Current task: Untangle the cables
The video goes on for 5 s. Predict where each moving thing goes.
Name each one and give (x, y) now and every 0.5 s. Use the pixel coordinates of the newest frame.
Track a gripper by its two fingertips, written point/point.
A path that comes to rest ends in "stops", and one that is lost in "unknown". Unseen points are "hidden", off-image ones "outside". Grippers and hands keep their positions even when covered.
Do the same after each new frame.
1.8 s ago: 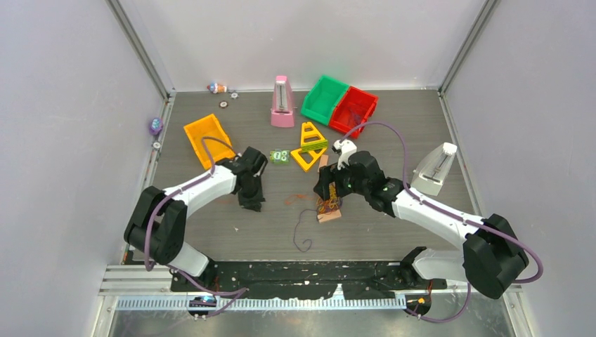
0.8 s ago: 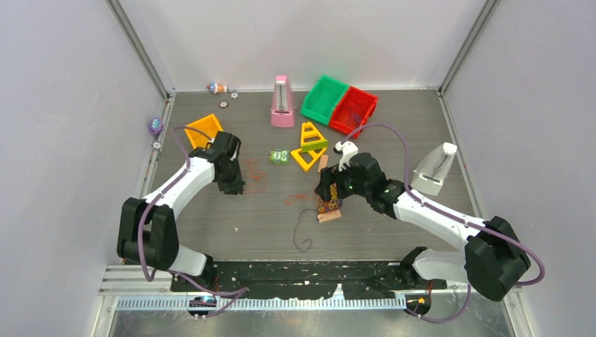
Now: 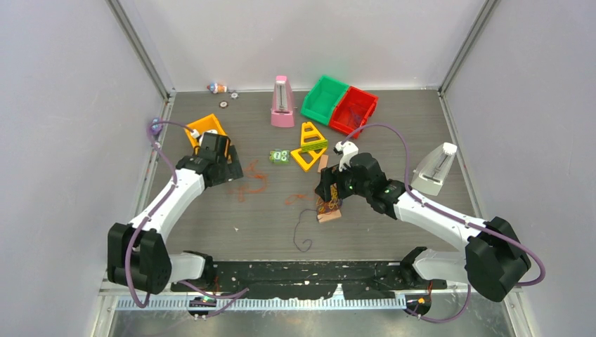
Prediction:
thin orange cable: (251, 182) (251, 182) (251, 182) (251, 182) (248, 182) (239, 179) (241, 178) (243, 176) (239, 182) (243, 183) (245, 182)
robot's left gripper: (209, 182)/(236, 174) (222, 187)/(244, 177) (230, 188)/(250, 177) (249, 190)/(250, 190) (235, 185)/(235, 185) (231, 178)/(232, 178) (235, 179)/(235, 179) (237, 175)/(238, 175) (229, 179)/(250, 175) (236, 177)/(249, 174) (236, 179)/(242, 177)

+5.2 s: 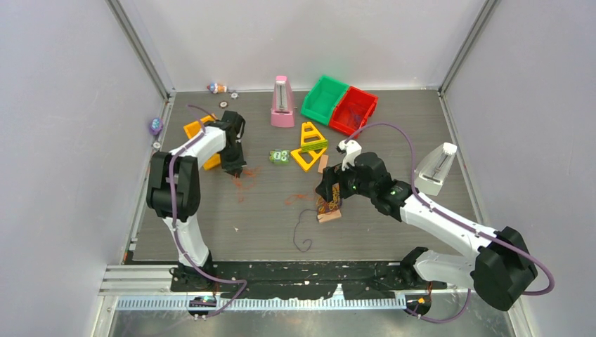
thin orange cable: (245, 182) (247, 182) (245, 175) (225, 128) (216, 125) (212, 135) (209, 143) stops
robot's left gripper: (238, 176)/(239, 176) (241, 178)/(242, 178) (239, 170)/(240, 170) (217, 128)/(217, 127) (201, 127)/(202, 127) (201, 132)/(202, 131) (194, 142)/(208, 136) (209, 153)/(237, 145) (266, 183)/(288, 187) (285, 189)/(303, 195) (300, 192)/(314, 199)
robot's right gripper: (317, 190)/(337, 180) (317, 189)/(337, 180) (317, 189)/(337, 180) (317, 190)/(337, 180) (318, 190)/(338, 181) (318, 189)/(338, 179) (317, 189)/(338, 180) (324, 186)/(346, 178) (330, 185)/(352, 180) (336, 196)/(341, 195) (336, 195)/(337, 195)

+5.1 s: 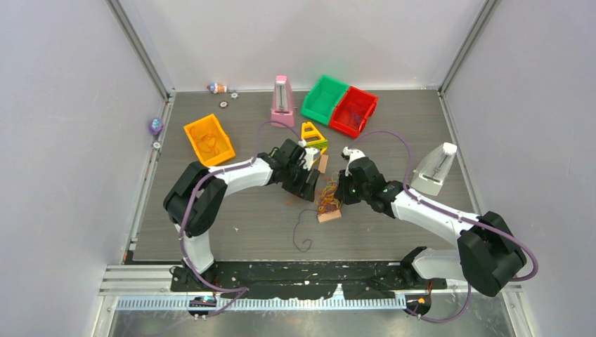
thin orange cable: (307, 198) (306, 195) (305, 191) (310, 189) (318, 187) (318, 185) (302, 181) (283, 179) (270, 178) hidden (257, 175)
tangled yellow cable bundle: (329, 197) (341, 193) (353, 188) (355, 188) (353, 190) (353, 190) (354, 189) (355, 190) (360, 190) stops
thin purple cable: (306, 226) (317, 221) (327, 216) (329, 215) (328, 215) (328, 215) (333, 209) (344, 197) (349, 194) (354, 196) (358, 196)
robot's left gripper: (301, 193)/(313, 199) (289, 194)/(290, 194) (251, 172)/(252, 172) (275, 180)/(292, 189) (297, 172)/(315, 191) (311, 185)/(311, 185) (250, 166)/(251, 166) (217, 172)/(218, 171) (179, 177)/(179, 176) (226, 161)/(227, 161) (262, 143)/(263, 143)
robot's right gripper: (336, 195)/(337, 195) (345, 191)/(346, 191) (371, 183)/(373, 183) (358, 188)/(362, 188) (355, 188)/(359, 188) (354, 187)/(358, 187) (380, 186)/(382, 186) (390, 189)/(392, 190) (393, 190)/(395, 190) (357, 183)/(381, 185) (340, 174)/(364, 170)

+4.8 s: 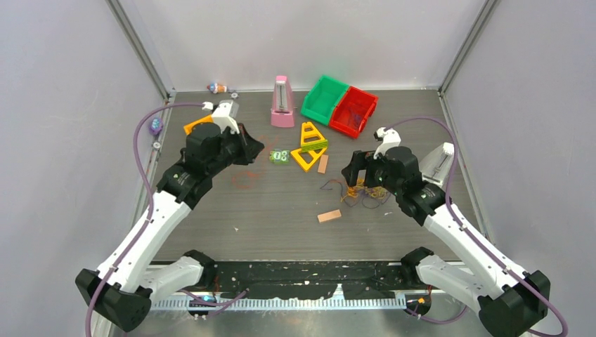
thin orange cable: (247, 174) (279, 178) (267, 191) (265, 189) (269, 190) (270, 189) (271, 187) (271, 186) (271, 188) (273, 184) (254, 157)
robot's left gripper: (261, 144)/(262, 144) (267, 165)/(268, 165) (260, 177)/(282, 176) (218, 179)/(241, 166) (218, 197)/(239, 183) (221, 196)/(241, 182) (237, 207)/(254, 193) (247, 203)/(264, 187) (252, 183)/(271, 168) (266, 178)/(268, 178) (257, 167)/(258, 167)
robot's right gripper: (343, 171)/(368, 168) (330, 182)/(352, 175) (311, 188)/(333, 182) (272, 179)/(294, 171) (263, 180)/(284, 171) (258, 191)/(278, 179) (262, 204)/(279, 192) (289, 180)/(309, 171) (313, 171)/(333, 162) (322, 168)/(343, 159) (324, 172)/(345, 163)

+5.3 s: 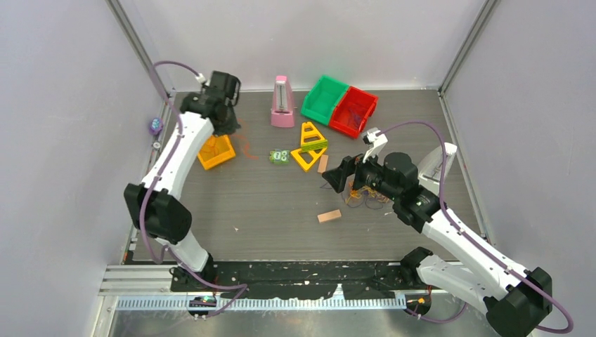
thin orange cable: (245, 143) (212, 141) (210, 144) stops
tangled yellow cable bundle: (364, 191) (364, 191) (364, 191) (364, 191) (361, 192) (339, 196) (318, 200) stops
thin purple cable: (358, 196) (358, 196) (358, 196) (358, 196) (355, 197) (341, 201) (327, 204) (324, 203) stops
robot's left gripper: (229, 132)/(229, 132) (201, 124)/(202, 124) (200, 130)/(201, 129) (197, 147)/(217, 141) (217, 148)/(244, 140) (275, 175)/(297, 180) (282, 172)/(300, 181) (294, 174)/(307, 180) stops
robot's right gripper: (324, 174)/(344, 164) (324, 176)/(343, 166) (325, 178)/(345, 168) (325, 177)/(345, 168) (350, 176)/(376, 177) (373, 185)/(397, 193) (325, 203)/(343, 203) (326, 191)/(342, 190) (315, 183)/(333, 182) (319, 187)/(320, 187) (319, 181)/(319, 181)

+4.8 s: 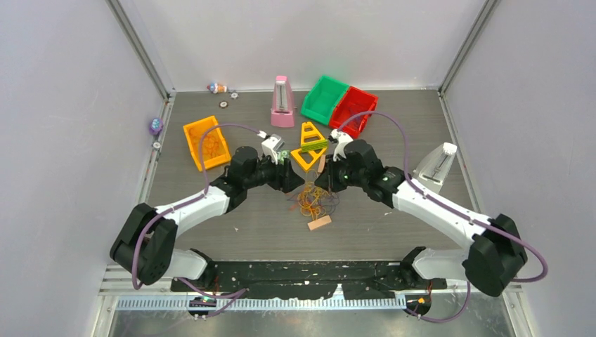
tangled yellow cable bundle: (313, 200) (315, 200) (316, 202) (316, 202) (317, 202) (317, 202) (315, 201) (303, 193) (287, 188) (288, 198) (293, 202)
thin purple cable: (321, 199) (321, 199) (323, 199) (323, 201) (323, 201) (323, 201) (323, 200) (318, 193) (307, 191) (298, 202) (295, 209)
robot's left gripper: (292, 173)/(304, 180) (294, 174)/(306, 181) (301, 178)/(313, 189) (304, 181)/(316, 195) (313, 179)/(325, 191) (321, 192)/(321, 193) (315, 191)/(315, 191) (289, 166)/(290, 167) (261, 150)/(262, 150) (290, 156)/(291, 156) (297, 161)/(297, 161)
robot's right gripper: (316, 183)/(317, 183) (320, 183)/(321, 183) (323, 185)/(324, 185) (317, 184)/(339, 179) (337, 181)/(361, 181) (335, 192)/(359, 190) (320, 190)/(343, 187) (347, 179)/(361, 183) (350, 184)/(372, 188) (318, 188)/(336, 177) (308, 197)/(324, 180)

